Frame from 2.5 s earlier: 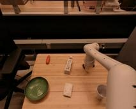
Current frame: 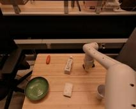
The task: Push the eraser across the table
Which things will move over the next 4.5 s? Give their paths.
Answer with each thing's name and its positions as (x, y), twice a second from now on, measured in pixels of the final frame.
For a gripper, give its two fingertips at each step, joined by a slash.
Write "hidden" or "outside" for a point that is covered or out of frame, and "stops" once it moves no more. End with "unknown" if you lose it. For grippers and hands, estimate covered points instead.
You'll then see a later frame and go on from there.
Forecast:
black eraser: (89, 66) (89, 66) (89, 66) (89, 66) (89, 66) (89, 64) (90, 63) stops
robot's right gripper: (88, 70)/(87, 70) (88, 70)/(87, 70) (87, 70)/(87, 70) (88, 67)/(87, 67) (88, 68)/(87, 67) (88, 67)/(87, 66) (88, 64)/(88, 63) (89, 67)/(89, 66) (90, 66)/(89, 66) (91, 66)/(90, 66)

